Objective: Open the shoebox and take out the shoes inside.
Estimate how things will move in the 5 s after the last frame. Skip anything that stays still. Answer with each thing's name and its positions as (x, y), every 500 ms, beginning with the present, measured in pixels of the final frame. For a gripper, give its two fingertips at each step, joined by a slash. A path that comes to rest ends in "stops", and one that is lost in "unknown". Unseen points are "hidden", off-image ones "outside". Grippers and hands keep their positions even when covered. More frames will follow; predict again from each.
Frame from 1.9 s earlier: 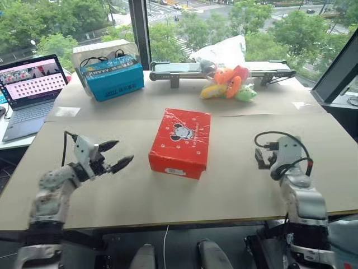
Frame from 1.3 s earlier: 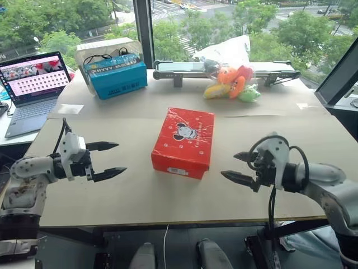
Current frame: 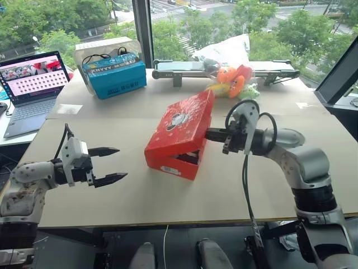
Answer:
red shoebox: (180, 136) (169, 137) (157, 140) stops
left gripper: (120, 150)/(128, 174) (116, 154)/(123, 178) (110, 158)/(117, 183) (112, 150)/(120, 175) (112, 144)/(120, 168) (115, 145)/(124, 167) (117, 146)/(125, 169) (120, 145)/(129, 168) (121, 147)/(129, 170) stops
right gripper: (197, 133)/(200, 129) (164, 120)/(168, 117) (128, 109)/(133, 106) (150, 118)/(156, 108) (166, 135)/(173, 117) (175, 150)/(180, 133) (177, 155)/(177, 140) (180, 157)/(175, 146) stops

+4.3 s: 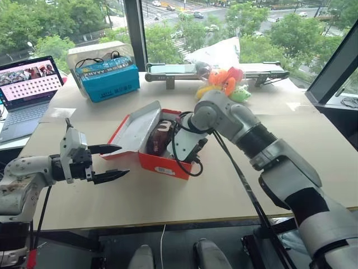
brown shoe: (183, 146) (183, 146) (182, 146) (184, 150) (177, 149) (171, 142) (193, 79) (244, 80) (270, 122) (253, 129) (246, 133)
brown shoe: (161, 138) (161, 138) (160, 138) (165, 138) (159, 138) (156, 136) (161, 134) (160, 133) stops
left gripper: (122, 148)/(130, 170) (123, 147)/(132, 170) (125, 146)/(133, 169) (126, 147)/(134, 170) (127, 145)/(134, 168) (129, 143)/(136, 165) (132, 141)/(140, 163) (134, 138)/(142, 160) (134, 137)/(143, 158) (133, 136)/(142, 157) (133, 134)/(142, 155)
right gripper: (180, 157)/(176, 147) (181, 157)/(176, 147) (181, 156)/(176, 146) (181, 160)/(178, 152) (174, 155)/(172, 150) (168, 144)/(167, 140) (189, 85)/(190, 80) (234, 85)/(237, 82) (256, 123)/(260, 121) (239, 134)/(246, 126) (224, 144)/(235, 127)

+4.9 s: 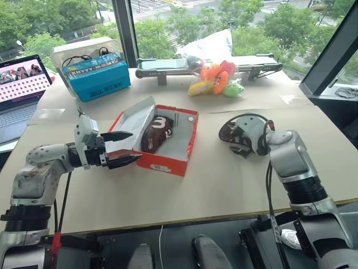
red shoebox: (153, 137) (154, 137) (155, 137) (153, 137) (152, 137) (147, 138) (144, 138) (147, 135) (149, 132) (150, 133) (152, 133)
brown shoe: (157, 133) (158, 133) (159, 133) (156, 133) (156, 133) (149, 136) (147, 137) (151, 126) (166, 100) (199, 99) (229, 135)
left gripper: (133, 134)/(142, 155) (132, 133)/(141, 154) (131, 132)/(140, 154) (131, 135)/(140, 155) (129, 134)/(139, 155) (126, 134)/(137, 156) (125, 132)/(136, 154) (126, 132)/(137, 153) (127, 133)/(138, 154) (131, 133)/(141, 153) (135, 133)/(145, 153)
right gripper: (229, 146)/(241, 128) (203, 136)/(213, 125) (176, 127)/(185, 123) (162, 125)/(170, 120) (156, 130)/(164, 123) (151, 131)/(157, 125) (152, 129)/(155, 124) (158, 116)/(160, 111) (173, 87)/(175, 82) (203, 90)/(205, 85) (230, 133)/(231, 128)

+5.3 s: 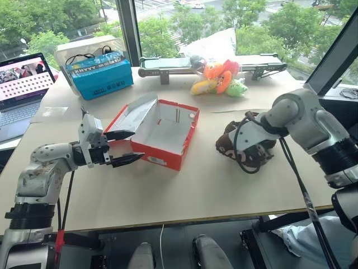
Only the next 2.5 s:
red shoebox: (154, 132) (157, 132) (156, 133) (155, 133) (159, 134) (161, 134)
brown shoe: (251, 134) (252, 136) (251, 136) (251, 137) (254, 139) (257, 140)
brown shoe: (242, 149) (244, 152) (244, 152) (243, 152) (247, 153) (249, 154)
left gripper: (135, 133)/(145, 154) (135, 133)/(145, 154) (136, 133)/(146, 154) (126, 131)/(139, 149) (99, 148)/(118, 153) (91, 155)/(114, 155)
right gripper: (243, 149)/(242, 143) (245, 151)/(242, 143) (240, 148)/(238, 133) (215, 139)/(219, 123) (218, 159)/(232, 148) (225, 168)/(244, 160)

